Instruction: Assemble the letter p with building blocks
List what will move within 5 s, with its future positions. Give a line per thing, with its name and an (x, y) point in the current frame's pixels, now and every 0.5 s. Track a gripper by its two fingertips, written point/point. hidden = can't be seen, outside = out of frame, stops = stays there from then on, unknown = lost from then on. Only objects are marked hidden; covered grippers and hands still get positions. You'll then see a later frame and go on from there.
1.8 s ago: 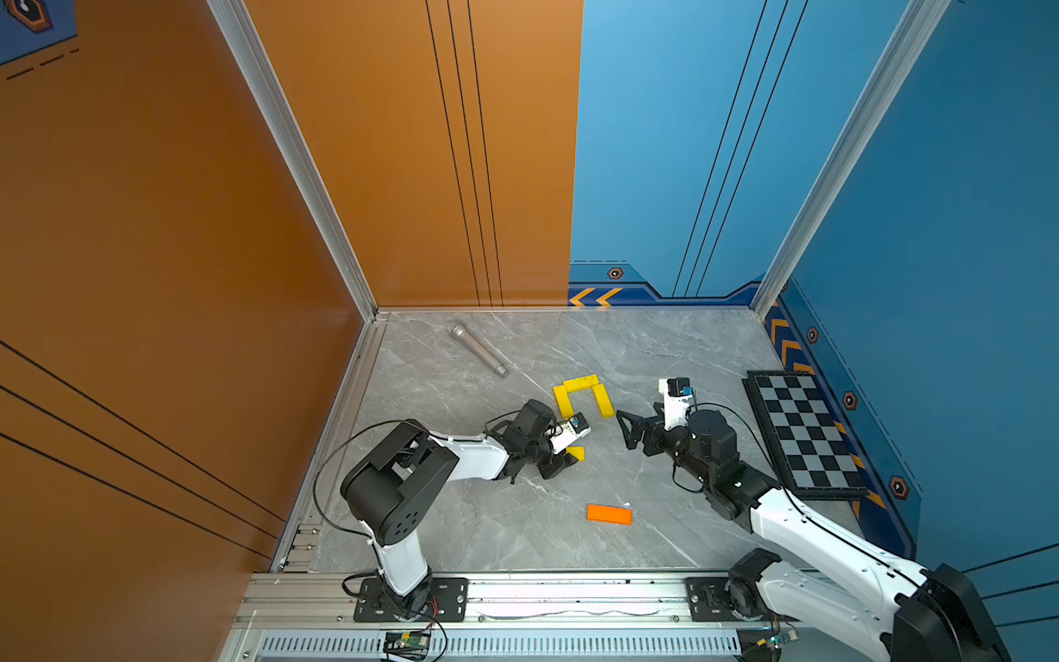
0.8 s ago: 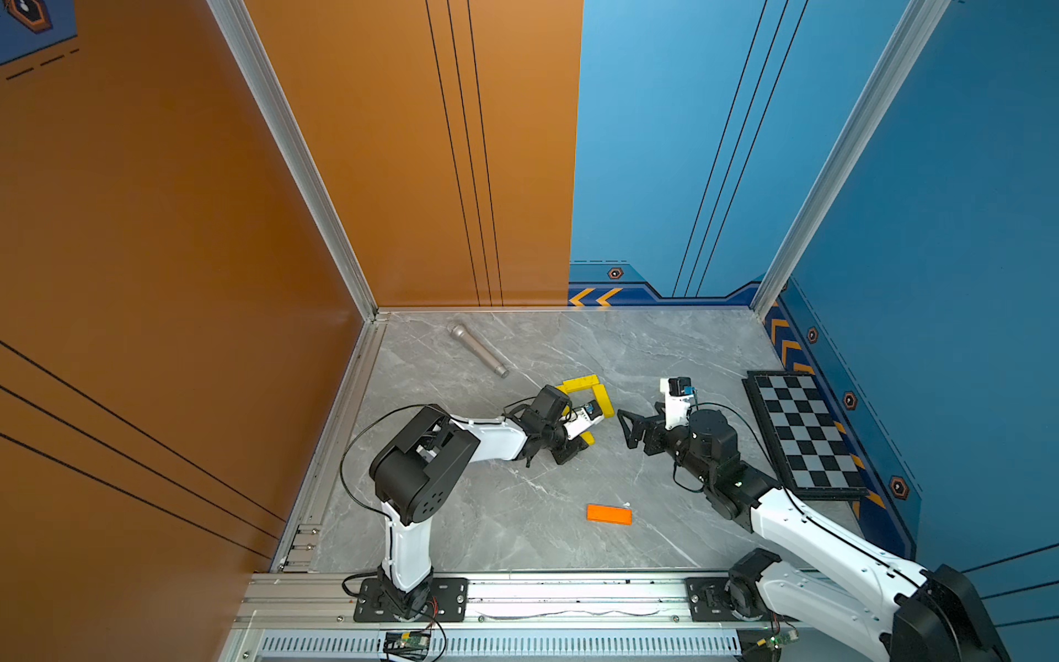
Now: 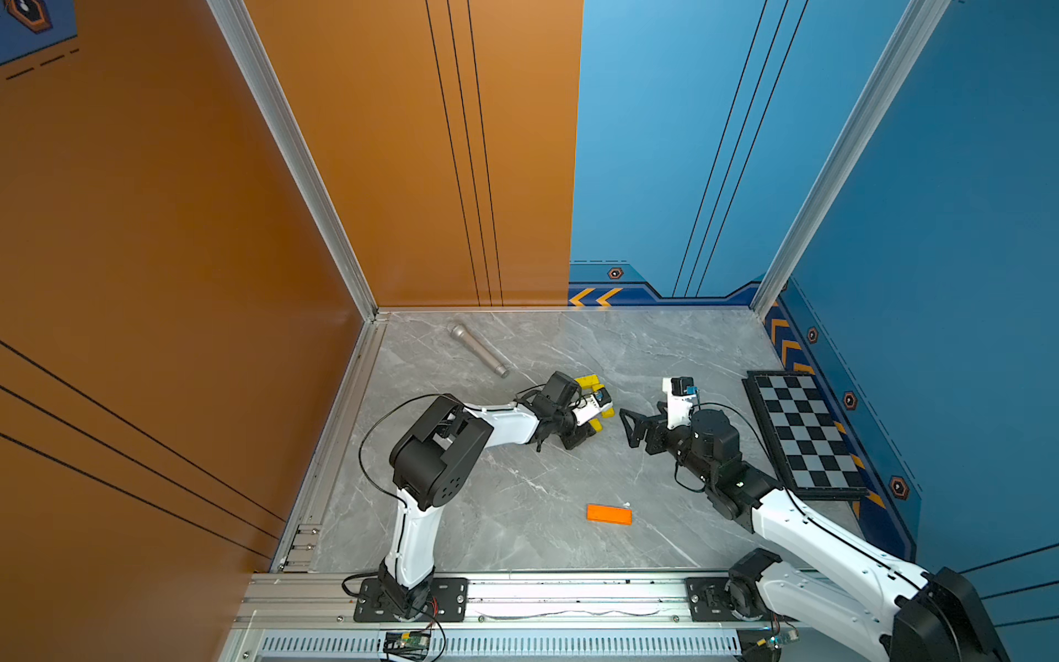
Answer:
robot's left gripper: (588, 422)/(594, 432) (587, 420)/(593, 430) (589, 416)/(595, 427) (585, 411)/(596, 429) (585, 414)/(597, 438) (582, 433)/(592, 457) (584, 447)/(591, 461) (580, 436)/(588, 449) (580, 430)/(589, 442) stops

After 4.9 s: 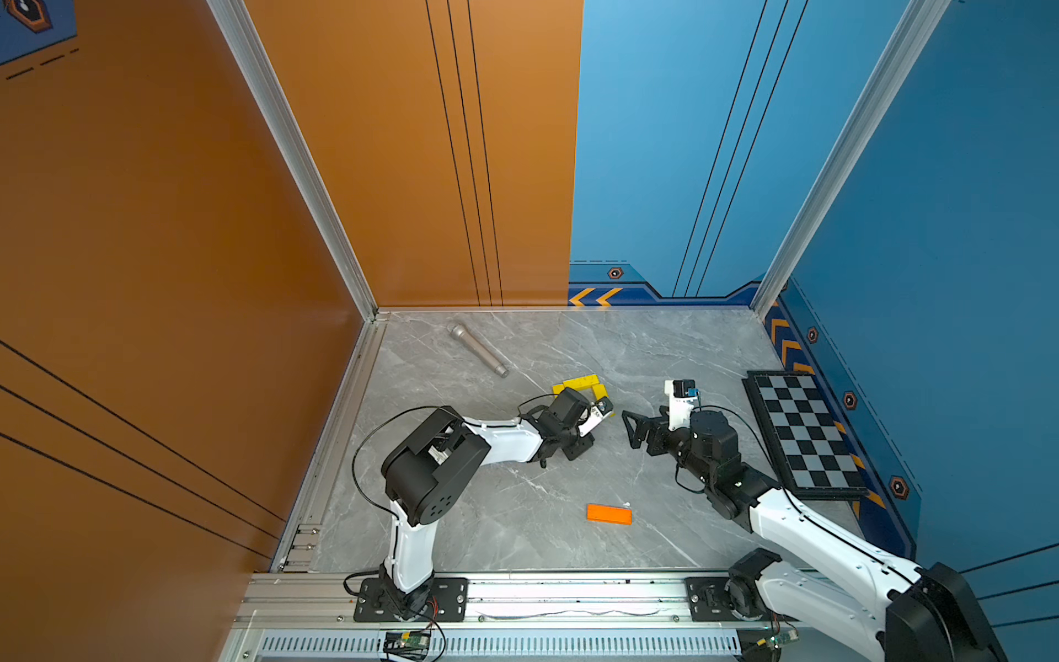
robot's left gripper: (581, 425)/(590, 438) (581, 427)/(591, 443) (581, 412)/(594, 431) (547, 395)/(565, 409) (531, 429)/(562, 461) (538, 436)/(567, 472) stops
robot's right gripper: (623, 414)/(659, 409) (623, 414)/(659, 409) (623, 414)/(659, 409) (622, 418)/(656, 414) (589, 468)/(616, 449) (590, 505)/(613, 482) (601, 517)/(626, 500) (604, 522)/(629, 506) (598, 519)/(618, 504) (589, 511)/(604, 500) (585, 507)/(598, 498)

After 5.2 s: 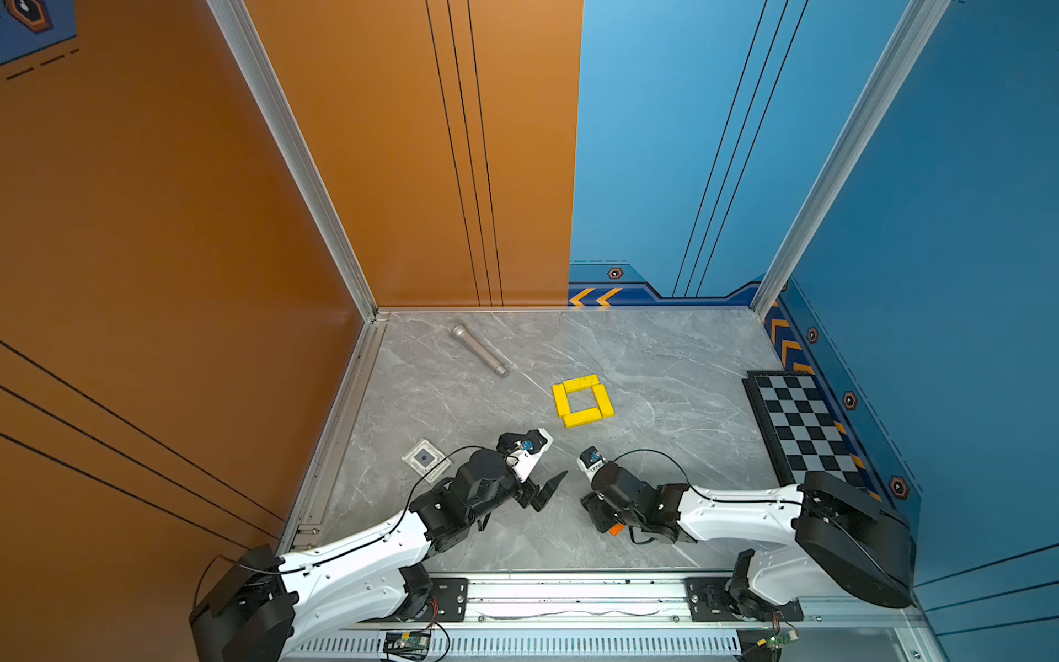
orange block: (606, 515) (604, 515) (604, 515) (604, 513) (602, 509) (594, 497) (582, 481) (578, 466) (579, 453) (577, 443) (577, 442)
robot's right gripper: (582, 502)/(595, 494) (574, 487)/(592, 476) (599, 510)/(617, 497) (602, 525)/(619, 513) (600, 517)/(610, 510) (590, 503)/(600, 498) (576, 483)/(586, 479) (574, 472)/(585, 469) (575, 458)/(585, 456) (575, 448)/(585, 446) (574, 446)/(585, 444)

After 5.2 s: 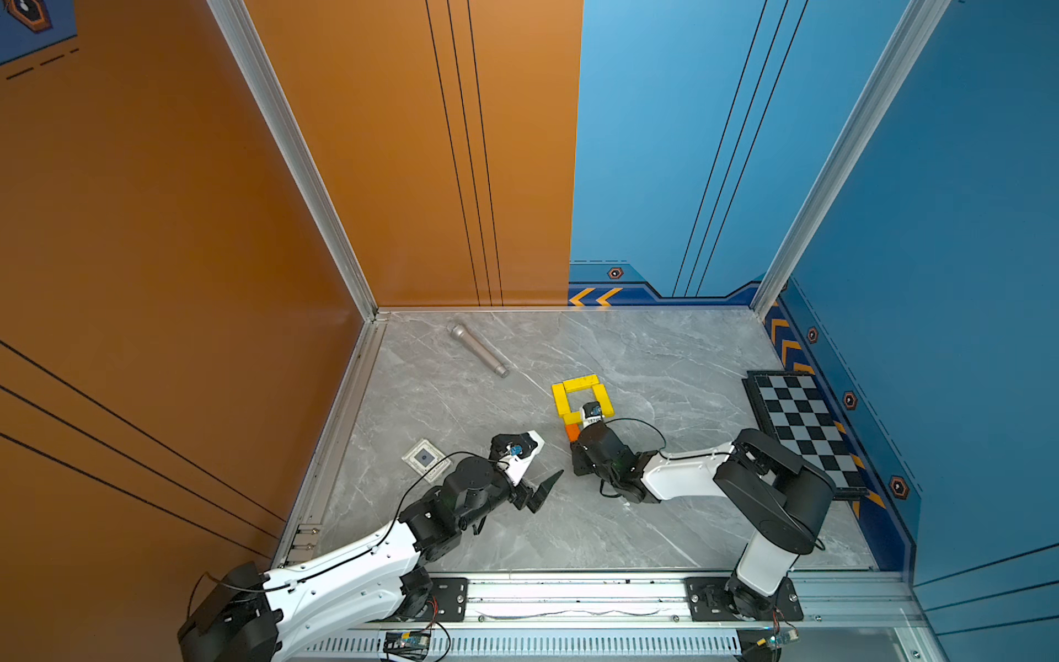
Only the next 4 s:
robot's left gripper: (529, 436)/(561, 472) (529, 436)/(561, 472) (529, 436)/(561, 472) (527, 435)/(560, 469) (502, 426)/(541, 452) (447, 409)/(493, 419) (398, 417)/(442, 412) (398, 411)/(439, 404) (410, 400)/(450, 397)
robot's right gripper: (574, 446)/(585, 444) (572, 446)/(589, 443) (573, 454)/(599, 448) (589, 463)/(628, 453) (675, 398)/(722, 403) (704, 396)/(748, 405) stops

